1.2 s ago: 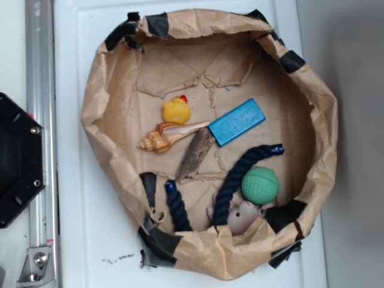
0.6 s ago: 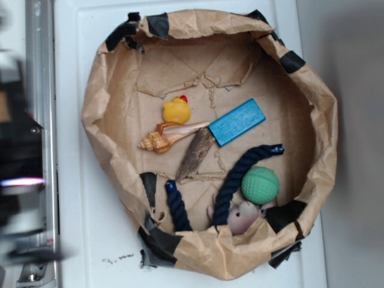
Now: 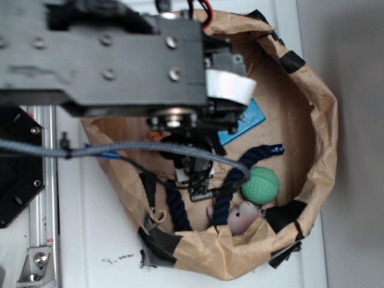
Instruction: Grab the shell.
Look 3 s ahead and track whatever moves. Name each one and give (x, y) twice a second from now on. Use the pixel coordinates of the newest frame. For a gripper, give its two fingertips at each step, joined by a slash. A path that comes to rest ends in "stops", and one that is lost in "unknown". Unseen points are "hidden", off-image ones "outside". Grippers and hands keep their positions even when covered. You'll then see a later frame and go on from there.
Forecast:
orange spiral shell: (169, 136) (169, 136) (169, 136) (170, 135) (171, 133) (190, 104) (210, 77)
black robot gripper: (187, 90)/(187, 155) (172, 98)/(174, 156) (169, 104)/(174, 155) (172, 114)/(176, 149) (174, 120)/(177, 141) (191, 89)/(193, 116) (209, 60)/(211, 92)

